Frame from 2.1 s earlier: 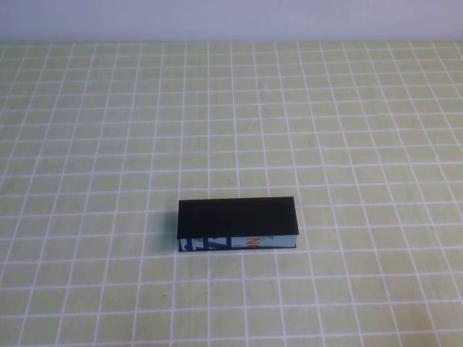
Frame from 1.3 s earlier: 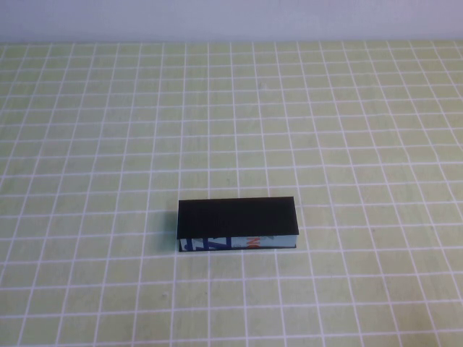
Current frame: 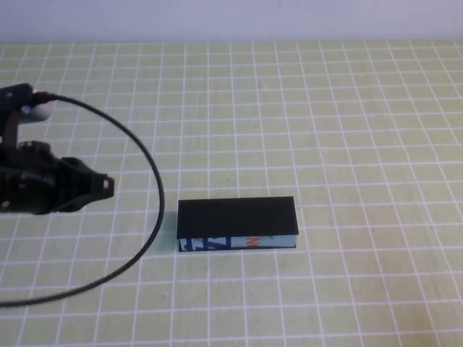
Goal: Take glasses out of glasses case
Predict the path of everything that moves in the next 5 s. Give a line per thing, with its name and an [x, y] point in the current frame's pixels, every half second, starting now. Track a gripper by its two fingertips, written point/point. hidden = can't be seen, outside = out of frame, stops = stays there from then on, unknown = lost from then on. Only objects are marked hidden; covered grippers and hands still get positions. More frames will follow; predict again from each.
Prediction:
robot's left gripper: [107, 189]/[107, 189] [164, 182]/[164, 182] [189, 196]/[189, 196] [192, 188]/[192, 188] [185, 186]/[185, 186] [186, 196]/[186, 196] stops
robot's right gripper: outside outside outside outside outside [405, 206]/[405, 206] [258, 239]/[259, 237] [237, 247]/[241, 223] [239, 245]/[240, 221] [241, 230]/[242, 222] [243, 205]/[244, 203]

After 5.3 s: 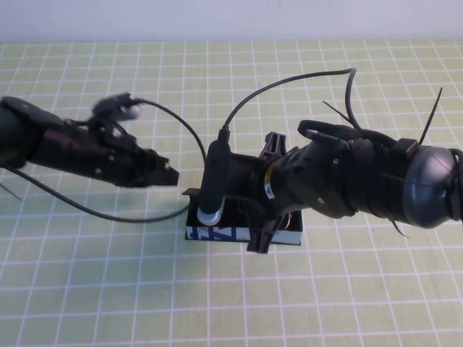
black glasses case with patterned sides: [243, 216] [241, 218] [238, 219] [239, 226] [239, 227] [243, 211] [242, 217] [245, 212] stops
black-framed glasses: [247, 219] [245, 221] [243, 222] [243, 226] hidden [243, 227] stops
robot's left gripper: [176, 179]/[176, 179] [178, 214]/[178, 214] [190, 216]/[190, 216] [190, 217]/[190, 217] [190, 217]/[190, 217] [190, 217]/[190, 217] [190, 217]/[190, 217] [190, 217]/[190, 217] [188, 203]/[188, 203] [180, 202]/[180, 202] [178, 202]/[178, 202]
robot's right gripper: [243, 201]/[243, 200] [242, 200]/[242, 199] [238, 201]/[238, 200] [219, 203]/[227, 191] [239, 252]/[240, 252] [261, 187]/[261, 187] [255, 188]/[255, 188] [252, 185]/[252, 185] [235, 219]/[236, 217] [227, 231]/[235, 212] [232, 234]/[239, 215]

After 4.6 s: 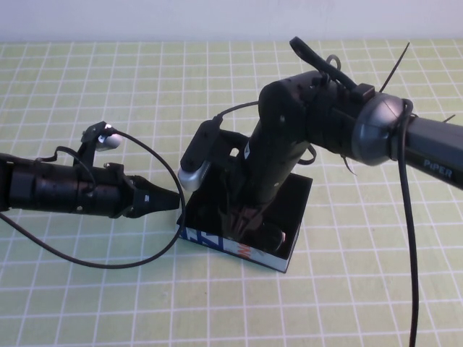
black-framed glasses: [242, 229] [243, 228] [247, 223] [261, 203] [310, 164] [372, 213] [352, 225] [346, 230] stops
robot's left gripper: [179, 201]/[179, 201] [178, 202]/[178, 202] [178, 202]/[178, 202] [178, 195]/[178, 195] [170, 169]/[170, 169] [167, 169]/[167, 169] [167, 168]/[167, 168] [162, 158]/[162, 158] [87, 151]/[87, 151] outside outside
robot's right gripper: [227, 227]/[235, 208] [232, 234]/[239, 215] [236, 230]/[239, 220] [238, 203]/[239, 202] [317, 146]/[319, 144] [361, 207]/[363, 207] [342, 216]/[351, 216] [350, 211]/[369, 211] outside outside outside

